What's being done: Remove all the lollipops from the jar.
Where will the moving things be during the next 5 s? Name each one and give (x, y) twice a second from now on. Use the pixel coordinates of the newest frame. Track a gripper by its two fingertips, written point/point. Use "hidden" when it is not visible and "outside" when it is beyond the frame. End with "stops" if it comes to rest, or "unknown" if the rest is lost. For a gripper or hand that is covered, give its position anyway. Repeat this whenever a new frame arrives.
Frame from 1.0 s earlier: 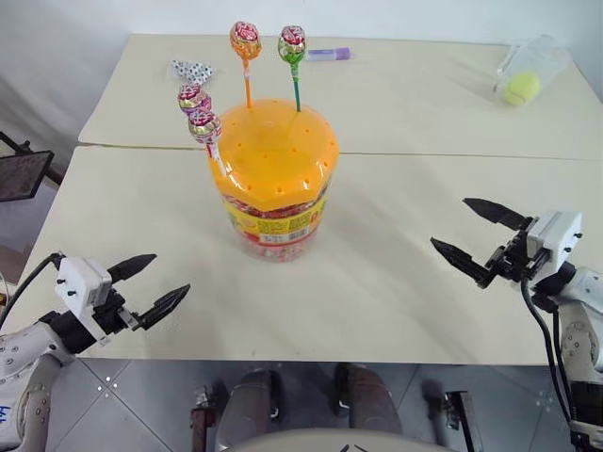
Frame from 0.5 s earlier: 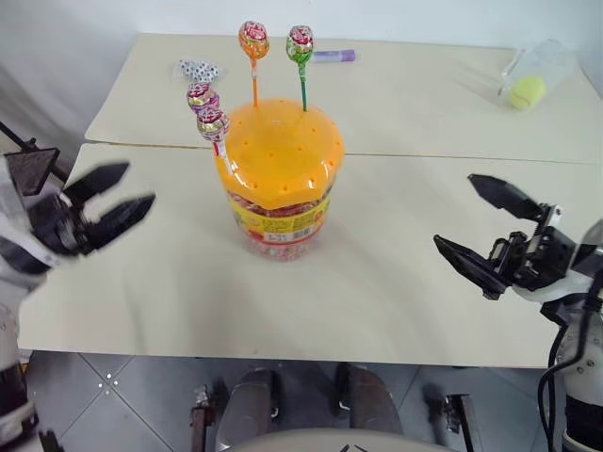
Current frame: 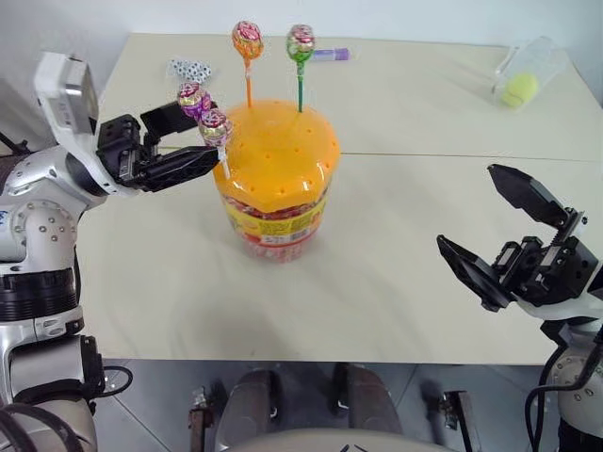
purple lollipop: (198, 110) (171, 75) (153, 153) (135, 231) (121, 294) (118, 296) (115, 299) (119, 296) (126, 288) (123, 291) (116, 297)
pink and white lollipop: (218, 137) (204, 133) (202, 134) (199, 136) (195, 137) (161, 171) (126, 204) (176, 276) (187, 278) (181, 279) (176, 282)
orange lollipop: (248, 55) (237, 55) (238, 55) (239, 55) (237, 56) (234, 56) (230, 57) (235, 56) (252, 55) (244, 46) (143, 21)
green lollipop: (301, 58) (295, 59) (293, 60) (290, 61) (286, 62) (284, 63) (282, 64) (284, 63) (300, 62) (298, 60) (284, 62)
left gripper: (216, 104)/(221, 154) (204, 99)/(207, 105) (188, 114)/(193, 129) (172, 128)/(179, 153) (191, 134)/(201, 169) (167, 181)/(173, 201) (143, 228)/(145, 232) (171, 289)/(181, 296) (139, 75)/(149, 95) (260, 71)/(266, 87) (154, 3)/(158, 8)
right gripper: (488, 167)/(437, 236) (482, 165)/(432, 234) (473, 160)/(430, 233) (464, 156)/(428, 232) (461, 155)/(427, 235) (422, 191)/(406, 269) (383, 226)/(385, 302) (394, 241)/(398, 309) (480, 142)/(440, 205) (479, 149)/(438, 209) (435, 157)/(406, 234)

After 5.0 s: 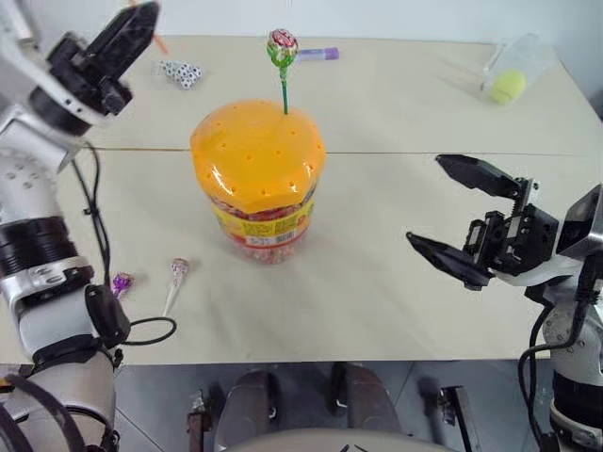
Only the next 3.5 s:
purple lollipop: (116, 297) (119, 293) (111, 288) (74, 279) (54, 274) (64, 268) hidden hidden
pink and white lollipop: (176, 282) (180, 279) (179, 279) (171, 285) (168, 288) (176, 285) (164, 292) (168, 290)
orange lollipop: (143, 21) (150, 174) (146, 262) (124, 250) (112, 244) (122, 238) (104, 248) hidden
green lollipop: (284, 62) (290, 61) (289, 60) (272, 60) (290, 59) (434, 57) (481, 221) (479, 223)
left gripper: (154, 3)/(158, 8) (152, 176)/(160, 181) (136, 256)/(152, 268) (105, 190)/(118, 220) (92, 153)/(104, 199) (153, 196)/(167, 248) (200, 231)/(205, 293) (154, 231)/(181, 273)
right gripper: (435, 157)/(406, 234) (392, 204)/(386, 275) (361, 206)/(361, 268) (302, 127)/(288, 169) (290, 83)/(276, 102) (414, 85)/(410, 90) (486, 230)/(483, 234) (433, 173)/(420, 225)

